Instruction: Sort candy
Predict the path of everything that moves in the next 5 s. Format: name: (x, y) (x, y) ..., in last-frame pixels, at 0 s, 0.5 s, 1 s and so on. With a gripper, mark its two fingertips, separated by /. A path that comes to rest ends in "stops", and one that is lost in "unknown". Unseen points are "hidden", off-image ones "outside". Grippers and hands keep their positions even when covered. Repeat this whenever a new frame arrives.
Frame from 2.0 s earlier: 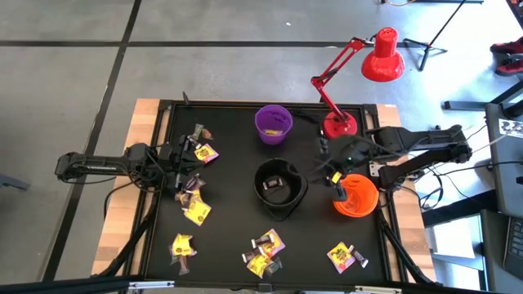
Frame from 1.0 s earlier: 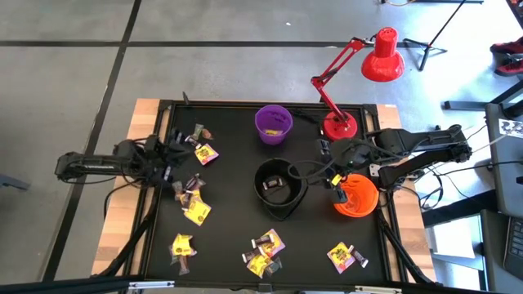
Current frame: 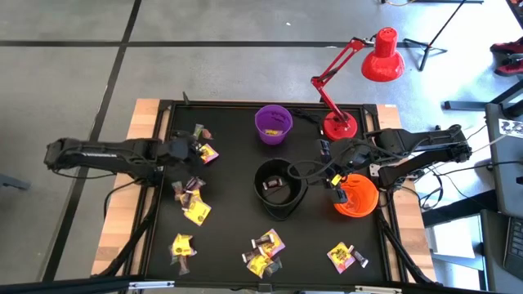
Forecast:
left gripper: (202, 149)/(199, 158) (205, 145)/(200, 161) (207, 145)/(201, 163) (208, 146)/(202, 162) (207, 148)/(203, 160) (207, 150)/(204, 158) (207, 151)/(205, 156) (209, 151)/(207, 155) (211, 151)/(209, 155) (213, 153)/(211, 157) (214, 156)/(213, 160)

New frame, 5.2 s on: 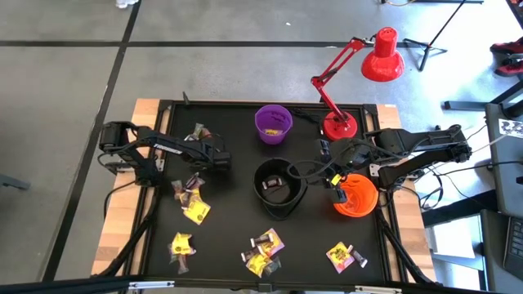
yellow and pink candy packet: hidden hidden hidden hidden hidden (261, 113) (270, 109) (272, 111) (270, 128) stops
left gripper: (215, 158)/(213, 162) (216, 158)/(214, 162) (219, 158)/(218, 162) (228, 154)/(227, 158) (242, 137)/(243, 141) (258, 114)/(261, 118) (268, 111)/(270, 115) (270, 113)/(271, 117) (269, 113)/(270, 126) (250, 126)/(250, 140) (230, 134)/(231, 147)

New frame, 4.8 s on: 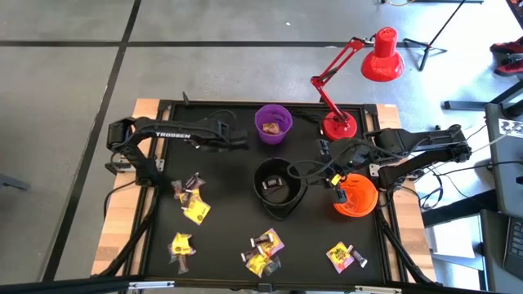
small brown chocolate bar: (193, 141) (193, 141) (193, 141) (193, 141) (193, 141) (193, 142) (196, 144) (201, 149) (211, 152) (227, 152) (242, 159)
left gripper: (239, 135)/(238, 148) (218, 132)/(220, 145) (200, 132)/(206, 143) (191, 135)/(200, 143) (189, 138)/(199, 142) (190, 141)/(198, 141) (194, 144)/(198, 143) (199, 148)/(203, 147) (208, 151)/(212, 150) (225, 151)/(229, 149) (240, 159)/(244, 156)

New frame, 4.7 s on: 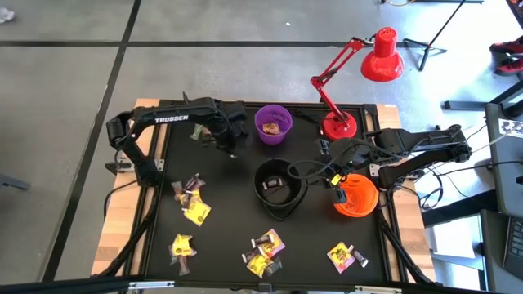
small brown chocolate bar: (234, 151) (248, 164) (266, 172) (275, 174) (276, 190) (275, 198) stops
left gripper: (231, 151)/(235, 149) (246, 164)/(249, 162) (263, 173)/(266, 170) (272, 175)/(275, 171) (270, 179)/(280, 172) (269, 181)/(282, 172) (266, 180)/(279, 171) (246, 165)/(260, 158) (235, 163)/(249, 156) (237, 175)/(246, 164) (230, 177)/(236, 164)
right gripper: (312, 165)/(319, 184) (312, 165)/(319, 184) (312, 165)/(319, 184) (312, 165)/(319, 184) (312, 165)/(319, 184) (312, 165)/(319, 184) (311, 164)/(318, 183) (299, 164)/(306, 183) (286, 166)/(293, 184) (279, 168)/(286, 187) (271, 170)/(279, 188)

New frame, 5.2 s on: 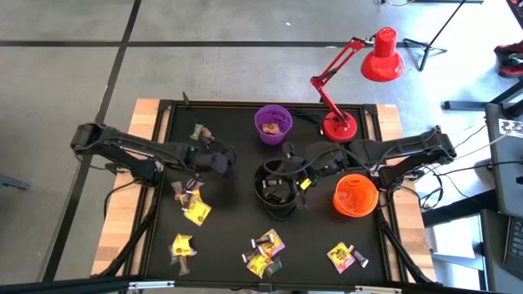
reddish candy in clear wrapper: (207, 134) hidden hidden hidden hidden hidden hidden hidden (250, 146) (260, 165) (267, 175)
left gripper: (226, 176)/(232, 163) (221, 151)/(220, 136) (217, 146)/(214, 131) (213, 142)/(209, 128) (210, 138)/(206, 127) (209, 137)/(207, 129) (208, 135)/(207, 131) (219, 134)/(218, 131) (241, 146)/(241, 143) (260, 171)/(261, 168) (268, 182)/(269, 179)
right gripper: (269, 171)/(277, 189) (267, 167)/(272, 185) (280, 165)/(284, 180) (294, 164)/(296, 175) (304, 163)/(304, 172) (302, 163)/(302, 172) (302, 163)/(302, 172) (302, 163)/(302, 172) (297, 161)/(295, 169) (284, 163)/(282, 172) (276, 166)/(275, 177)

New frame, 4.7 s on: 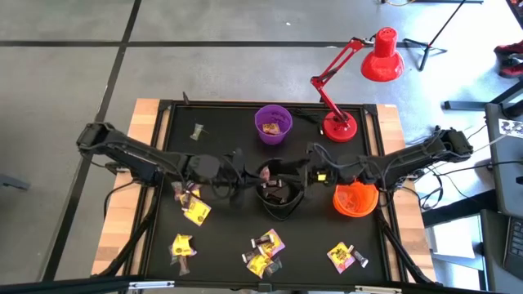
reddish candy in clear wrapper: (265, 175) (269, 176) (272, 177) (285, 177) (310, 179) (337, 189) (350, 194) (353, 195) (353, 196) (350, 198) (347, 201)
left gripper: (266, 181)/(266, 178) (270, 183)/(270, 179) (272, 185)/(273, 179) (263, 180)/(262, 169) (252, 171)/(249, 159) (246, 167)/(244, 156) (246, 167)/(244, 156) (246, 167)/(244, 156) (247, 168)/(245, 157) (246, 167)/(245, 156) (244, 162)/(243, 150)
right gripper: (279, 165)/(277, 176) (274, 168)/(273, 178) (270, 171)/(270, 179) (284, 172)/(284, 176) (309, 174)/(309, 178) (333, 183)/(334, 186) (349, 192)/(351, 195) (352, 194)/(354, 197) (351, 192)/(354, 198) (349, 191)/(354, 201) (347, 190)/(353, 203)

